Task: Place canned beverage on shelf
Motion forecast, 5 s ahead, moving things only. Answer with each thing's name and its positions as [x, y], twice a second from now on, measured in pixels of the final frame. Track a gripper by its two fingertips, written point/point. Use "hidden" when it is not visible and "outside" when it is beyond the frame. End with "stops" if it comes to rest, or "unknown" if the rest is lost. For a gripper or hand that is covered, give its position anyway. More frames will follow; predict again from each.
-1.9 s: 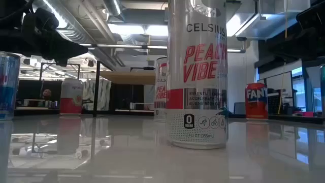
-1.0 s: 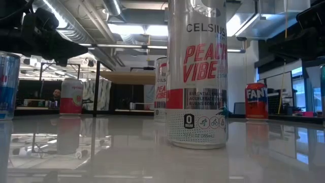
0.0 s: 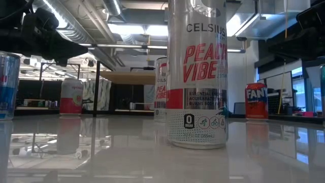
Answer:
white Celsius Peach Vibe can: [167, 89] [167, 89] [167, 89] [167, 89] [167, 89] [167, 89] [167, 89] [167, 89] [167, 89] [167, 89] [161, 65]
robot's left gripper: [88, 51]/[88, 51] [88, 51]/[88, 51] [86, 15]/[86, 15] outside outside [164, 9]/[167, 3] [171, 28]/[177, 20] [174, 53]/[179, 47] [172, 66]/[175, 61] [171, 72]/[174, 68] [167, 52]/[169, 47]
robot's right gripper: [270, 49]/[269, 49] [270, 49]/[269, 49] [269, 41]/[268, 41] [265, 31]/[264, 31] [265, 29]/[264, 29] [265, 28]/[264, 29] [265, 31]/[264, 31] stops

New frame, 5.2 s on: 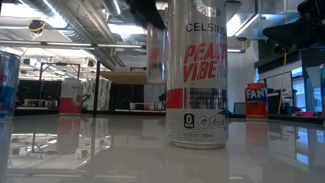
white Celsius Peach Vibe can: [158, 53] [143, 51] [129, 50] [124, 52] [123, 56] stops
robot's left gripper: [161, 31]/[163, 26] [142, 20]/[145, 16] [132, 36]/[134, 33] [126, 42]/[128, 38] [125, 45]/[127, 42] [126, 49]/[128, 45] [129, 47]/[131, 43] [132, 30]/[134, 25] [148, 13]/[148, 4] outside outside
robot's right gripper: [265, 32]/[264, 32] [265, 36]/[264, 36] [265, 37]/[264, 37] [260, 39]/[260, 39] [259, 36]/[259, 37] [260, 39]/[259, 40] [260, 39]/[259, 40] [260, 39]/[259, 40] [260, 39]/[259, 39] [263, 36]/[262, 36] [275, 25]/[274, 26]

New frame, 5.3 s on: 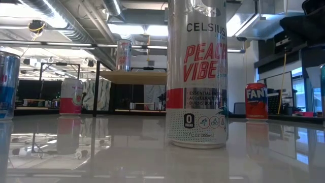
white Celsius Peach Vibe can: [197, 70] [197, 70] [197, 70] [197, 70] [197, 70] [197, 70] [194, 69] [167, 35] [139, 13] [124, 17] [120, 26]
robot's left gripper: outside outside outside outside [193, 3]/outside [191, 29]/outside [195, 24]/[211, 2] outside outside [125, 1]/outside [122, 18]/[122, 13]
robot's right gripper: [284, 21]/[283, 22] [286, 22]/[284, 23] [286, 27]/[284, 28] [286, 28]/[284, 29] [286, 30]/[284, 31] [286, 30]/[284, 31] [286, 30]/[284, 31] [279, 20]/[277, 21] [260, 26]/[259, 27] [257, 27]/[257, 28] [256, 29]/[256, 30]

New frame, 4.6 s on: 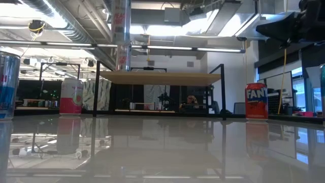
white Celsius Peach Vibe can: [121, 19] [119, 28] [118, 46] [120, 50] stops
robot's left gripper: [125, 5]/[124, 0] [122, 19]/[122, 13] [122, 36]/[123, 31] [124, 42]/[125, 37] [124, 38]/[125, 34] [130, 20]/[131, 14] [148, 7]/outside [157, 25]/[152, 17] [150, 47]/[139, 42] [152, 45]/[141, 39] [151, 45]/[141, 40]
robot's right gripper: [256, 29]/[256, 29] [256, 29]/[256, 30] [256, 32]/[256, 32] [256, 31]/[256, 32] [256, 31]/[256, 32] [256, 32]/[256, 32] [255, 33]/[255, 34] [249, 27]/[249, 27] [250, 29]/[251, 29] [248, 63]/[248, 62] [255, 83]/[258, 82]

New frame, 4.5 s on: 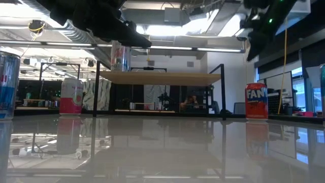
red Fanta can: [256, 102] [257, 102] [258, 102] [258, 102] [258, 102] [259, 102] [262, 97] [258, 72] [248, 48] [207, 33] [170, 45]
robot's left gripper: [152, 45]/[141, 39] [151, 45]/[141, 40] [151, 46]/[141, 40] [150, 48]/[139, 43] [150, 48]/[140, 42] [150, 48]/[140, 42] [150, 48]/[140, 41] [149, 46]/[138, 38] [148, 47]/[138, 37] [144, 51]/[134, 41] [129, 68]/[119, 59]
robot's right gripper: [248, 63]/[248, 62] [255, 83]/[258, 82] [250, 76]/[253, 75] [254, 77]/[257, 78] [253, 86]/[256, 85] [255, 93]/[257, 92] [259, 87]/[259, 86] [258, 58]/[257, 60] [251, 34]/[245, 42] [210, 24]/[207, 28] [174, 39]/[175, 38]

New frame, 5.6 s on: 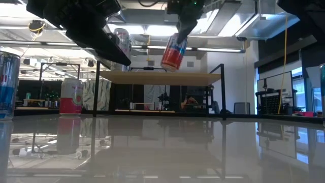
red Fanta can: [174, 52] [172, 38] [169, 69] [165, 92] [163, 84] [167, 90] [172, 96] stops
robot's left gripper: [130, 64]/[120, 55] [124, 71]/[114, 64] [111, 75]/[101, 67] [111, 75]/[100, 68] [112, 75]/[99, 68] [112, 74]/[99, 68] [125, 66]/[118, 60] [153, 44]/[153, 33] [168, 50]/[171, 41] [171, 69]/[174, 64] [174, 73]/[177, 69]
robot's right gripper: [179, 42]/[177, 44] [181, 30]/[173, 37] [175, 74]/[169, 76] [171, 81]/[167, 84] [170, 71]/[166, 74] [172, 73]/[166, 77] [192, 44]/[184, 54] [217, 41]/[208, 48] [218, 28]/[207, 31] [228, 48]/[214, 51] [224, 44]/[212, 48]

